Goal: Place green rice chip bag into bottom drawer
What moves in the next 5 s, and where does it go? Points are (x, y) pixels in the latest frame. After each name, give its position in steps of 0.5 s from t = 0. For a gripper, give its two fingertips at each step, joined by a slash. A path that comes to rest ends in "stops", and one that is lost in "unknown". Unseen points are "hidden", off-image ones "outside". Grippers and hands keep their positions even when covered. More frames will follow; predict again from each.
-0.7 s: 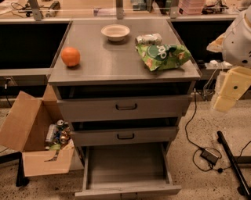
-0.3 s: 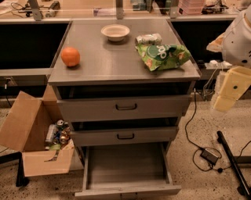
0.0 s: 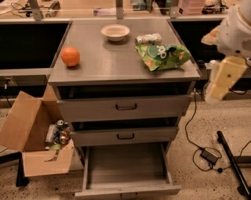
green rice chip bag: (163, 57) (163, 57) (163, 57) (163, 57) (163, 57) (162, 57) (156, 59) (148, 62) (142, 64) (144, 79) (144, 109)
robot gripper: (209, 101)/(202, 41) (196, 84)/(191, 33) (185, 76)/(182, 32) (176, 72)/(176, 36) (171, 69)/(172, 45) (166, 64)/(168, 54) (162, 63)/(162, 56) (155, 64)/(156, 56) (151, 66)/(152, 57) (152, 80)/(153, 71) (151, 109)/(152, 100)

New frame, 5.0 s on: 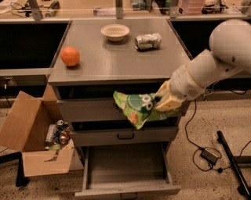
green rice chip bag: (144, 109) (142, 117) (138, 126) (130, 152) (125, 163) (123, 168) (120, 167) (117, 165) (114, 164) (111, 165) (108, 166)
robot gripper: (151, 109)/(152, 100) (150, 117)/(150, 108) (146, 125)/(146, 118) (135, 153)/(136, 146) (130, 166)/(131, 159) (127, 170)/(128, 164) (124, 170)/(125, 164) (119, 168)/(121, 163) (115, 168)/(117, 163) (112, 168)/(114, 164) (109, 169)/(111, 165)

